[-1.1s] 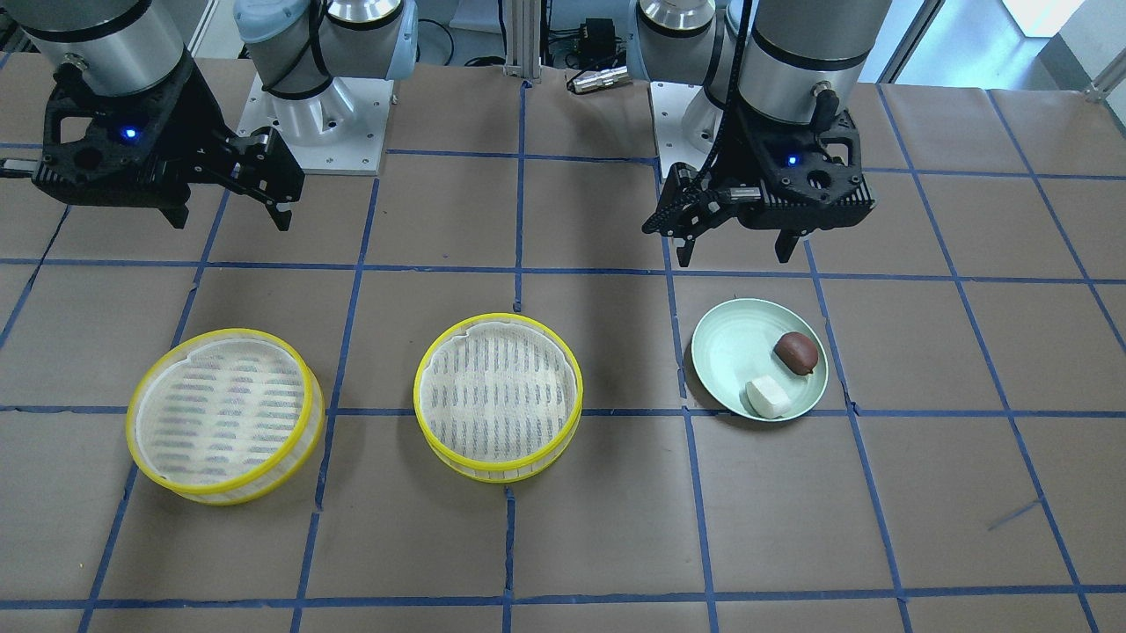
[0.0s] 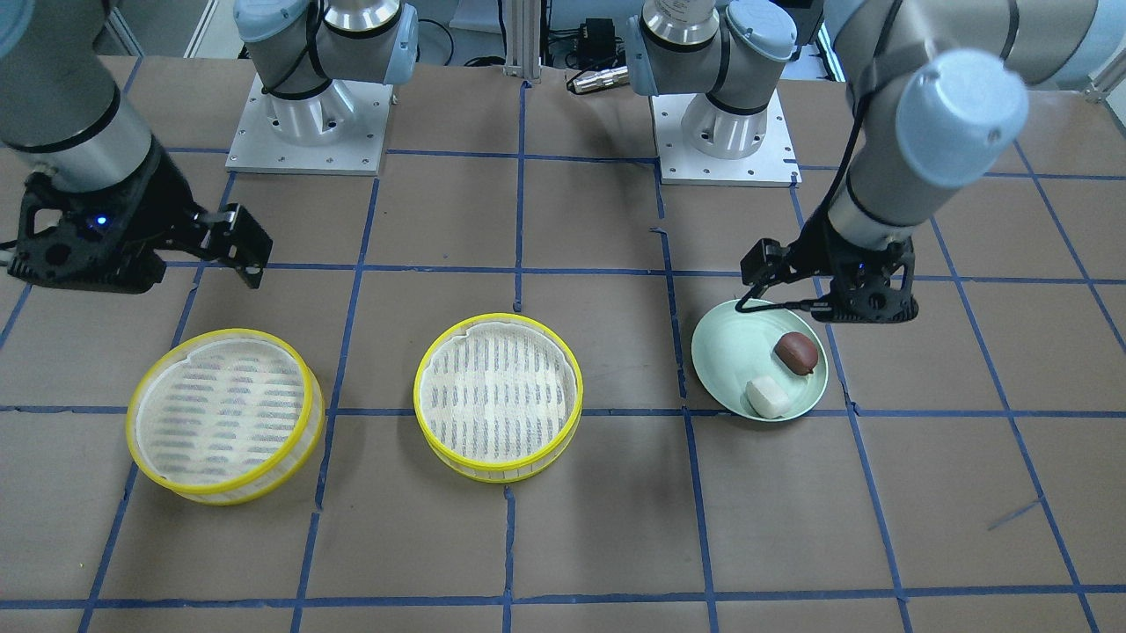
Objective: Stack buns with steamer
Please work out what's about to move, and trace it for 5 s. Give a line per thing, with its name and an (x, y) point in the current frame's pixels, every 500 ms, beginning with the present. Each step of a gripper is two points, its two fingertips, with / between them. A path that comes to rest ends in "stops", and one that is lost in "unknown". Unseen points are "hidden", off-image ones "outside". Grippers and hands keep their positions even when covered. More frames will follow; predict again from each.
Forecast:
yellow-rimmed steamer tray: (225, 415) (225, 415) (224, 415) (221, 415) (218, 415) (213, 416) (204, 418) (231, 434) (303, 437) (464, 412) (475, 401)
white bun: (765, 397) (765, 397) (743, 396) (666, 392) (588, 388) (524, 386) (477, 389) (477, 389) (477, 389) hidden hidden
robot's left gripper: (830, 290)/(758, 291) (800, 367)/(742, 365) (797, 384)/(747, 382) (771, 392)/(765, 391) (646, 385)/(641, 385) (522, 365)/(510, 371) (588, 361)/(530, 377) (736, 363)/(672, 368) (818, 355)/(755, 356) (820, 351)/(773, 351) (796, 354)/(791, 354)
robot's right gripper: (253, 284)/(165, 278) (152, 403)/(67, 397) (134, 427)/(56, 427) (154, 407)/(85, 408) (158, 406)/(103, 406) (139, 408)/(131, 408) (127, 412)/(121, 412) (139, 432)/(132, 431) (277, 416)/(270, 416) (392, 383)/(386, 382) (413, 375)/(407, 374)

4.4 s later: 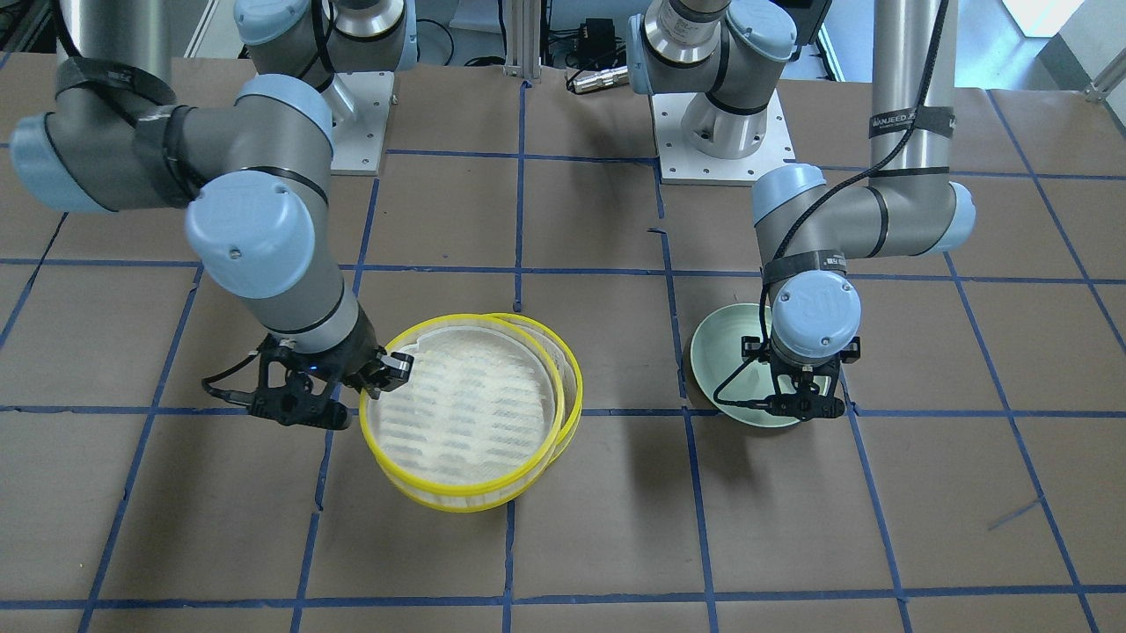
yellow-rimmed steamer tray: (463, 413) (473, 403) (484, 392) (493, 383) stops
brown bun: hidden hidden hidden (632, 359) (587, 351) (541, 342) (512, 336) (525, 338) (538, 339) stops
robot's left gripper: (824, 352)/(771, 352) (798, 352)/(792, 352) (746, 364)/(740, 364) (641, 348)/(635, 349) (572, 329)/(567, 331) (561, 324)/(549, 329) (587, 312)/(537, 333) (642, 292)/(575, 309) (735, 266)/(652, 274) (756, 249)/(671, 257) (754, 244)/(669, 251)
robot's right gripper: (384, 386)/(377, 385) (412, 376)/(406, 375) (413, 372)/(407, 371) (412, 368)/(406, 367) (415, 366)/(409, 365) (417, 361)/(411, 360) (419, 362)/(408, 360) (415, 369)/(351, 358) (293, 275)/(207, 267) (280, 208)/(189, 201) (285, 207)/(194, 200)

